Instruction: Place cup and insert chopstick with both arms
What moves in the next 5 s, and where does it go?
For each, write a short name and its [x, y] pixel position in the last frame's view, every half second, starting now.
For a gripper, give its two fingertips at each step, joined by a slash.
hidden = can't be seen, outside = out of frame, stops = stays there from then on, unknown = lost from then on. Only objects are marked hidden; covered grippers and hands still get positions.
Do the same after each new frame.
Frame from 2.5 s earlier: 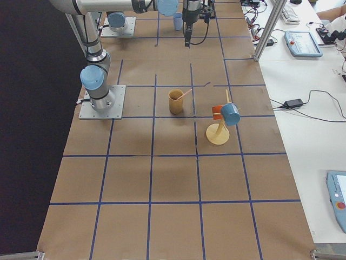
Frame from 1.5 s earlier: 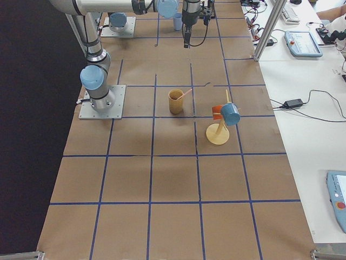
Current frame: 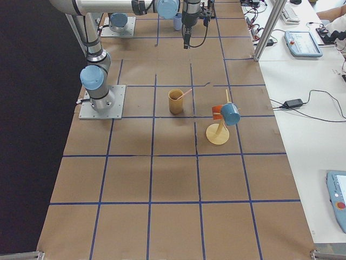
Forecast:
light blue cup: [177, 22] [179, 22] [181, 23] [183, 24] [187, 33] [190, 42] [191, 50] [190, 51] hidden hidden hidden
right gripper: [186, 49]/[186, 47] [185, 50]/[186, 47] [185, 50]/[185, 48] [184, 51]/[185, 48] [185, 52]/[185, 50] [185, 53]/[185, 51] [185, 53]/[185, 51] [186, 56]/[186, 53] [188, 77]/[188, 75] [191, 99]/[191, 96] [189, 99]/[190, 96]
left gripper: [177, 17]/[177, 15] [179, 17]/[179, 15] [181, 18]/[181, 16] [183, 19]/[183, 17] [187, 27]/[187, 25] [190, 36]/[190, 34] [192, 44]/[192, 42] [191, 44]/[191, 42] outside outside outside

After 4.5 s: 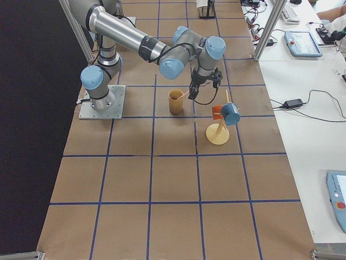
pink chopstick: [182, 96] [182, 96] [181, 97] [181, 97] [181, 96] [185, 76] [190, 54] [193, 39] [195, 37] [195, 40] [195, 45]
right gripper: [191, 99]/[191, 96] [189, 99]/[190, 96] [188, 98]/[188, 95] [187, 97]/[187, 95] [187, 94]/[187, 93] [191, 70]/[191, 68] [194, 44]/[194, 43] [197, 26]/[197, 25] [198, 25]/[198, 24] [198, 26]/[198, 25] [198, 29]/[198, 27]

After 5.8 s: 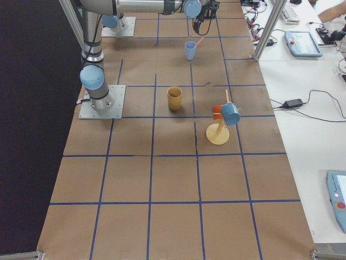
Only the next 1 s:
right gripper: [195, 30]/[195, 28] [191, 35]/[191, 33] [188, 40]/[188, 38]

